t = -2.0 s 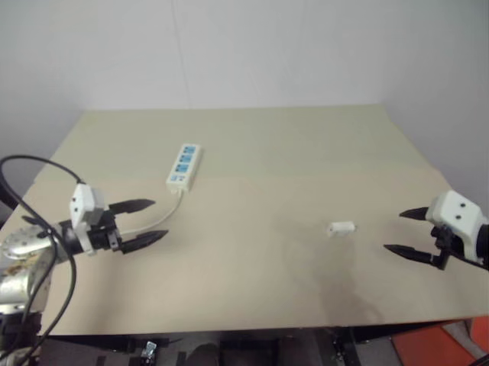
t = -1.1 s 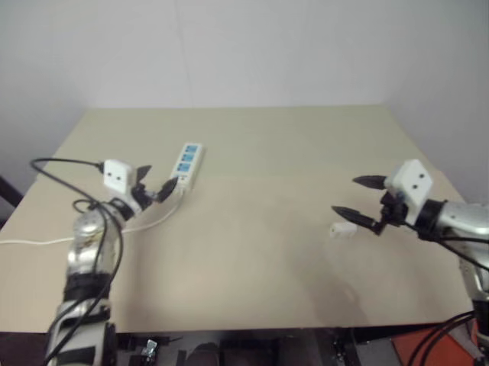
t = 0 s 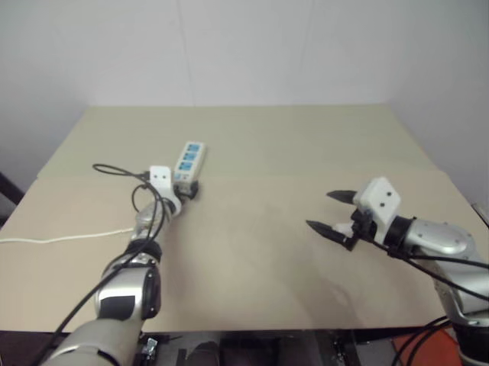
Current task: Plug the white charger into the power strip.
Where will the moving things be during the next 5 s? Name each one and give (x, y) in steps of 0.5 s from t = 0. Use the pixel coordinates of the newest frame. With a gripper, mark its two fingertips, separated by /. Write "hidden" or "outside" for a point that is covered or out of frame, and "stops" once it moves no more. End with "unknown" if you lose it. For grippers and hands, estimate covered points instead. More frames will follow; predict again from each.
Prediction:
white power strip with blue sockets: (189, 165) (192, 164) (209, 169) (239, 209) (252, 232) (254, 234) (255, 234) (255, 234) (255, 234) (255, 236) (256, 239)
white charger: (346, 230) (348, 230) (351, 231) (347, 229) (345, 229) (344, 229) (344, 229) (343, 228) (336, 223) (302, 207) (260, 202)
left gripper: (167, 180)/(196, 181) (173, 181)/(195, 181) (188, 184)/(209, 186) (207, 208)/(220, 226) (217, 224)/(226, 250) (219, 226)/(227, 252) (220, 226)/(228, 252) stops
right gripper: (326, 194)/(306, 221) (328, 197)/(307, 223) (331, 198)/(309, 223) (344, 203)/(326, 231) (352, 206)/(343, 237) (340, 206)/(345, 239) (334, 214)/(340, 245) (332, 218)/(336, 243) (327, 217)/(328, 232) (296, 199)/(294, 214) (255, 189)/(251, 201)

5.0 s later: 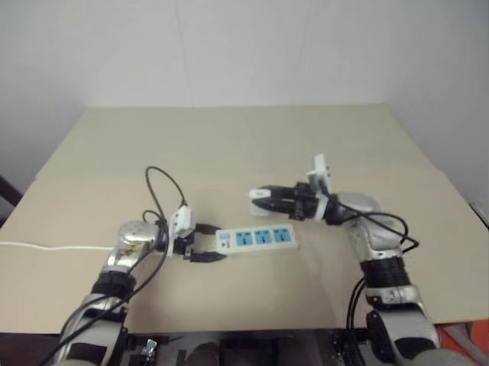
white charger: (260, 202) (249, 218) (242, 224) (243, 222) (241, 224) (241, 226) (239, 226) (238, 226) (241, 225) stops
right gripper: (255, 189)/(251, 201) (245, 207)/(241, 219) (238, 213)/(234, 226) (238, 210)/(235, 223) (237, 213)/(233, 226) (238, 215)/(234, 227) (234, 217)/(231, 229) (234, 217)/(230, 231) (240, 212)/(236, 236) (244, 208)/(242, 232) (241, 212)/(238, 233)

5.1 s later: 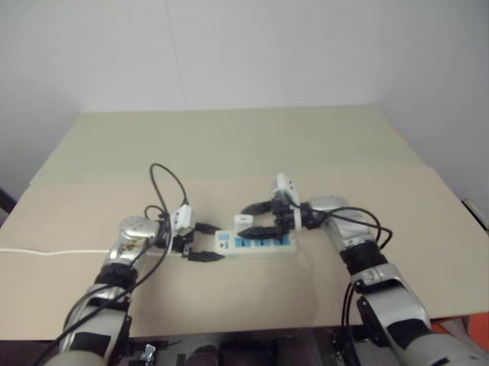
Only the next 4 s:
left gripper: (222, 230)/(225, 257) (222, 230)/(225, 257) (221, 230)/(224, 257) (220, 230)/(224, 256) (220, 230)/(223, 257) (222, 229)/(224, 257) (227, 228)/(228, 257) (203, 227)/(204, 259) (178, 227)/(180, 260)
right gripper: (240, 213)/(237, 234) (244, 214)/(238, 227) (243, 216)/(237, 229) (241, 218)/(236, 231) (240, 220)/(236, 235) (240, 219)/(238, 242) (242, 218)/(240, 246) (283, 218)/(281, 248) (324, 219)/(323, 250)

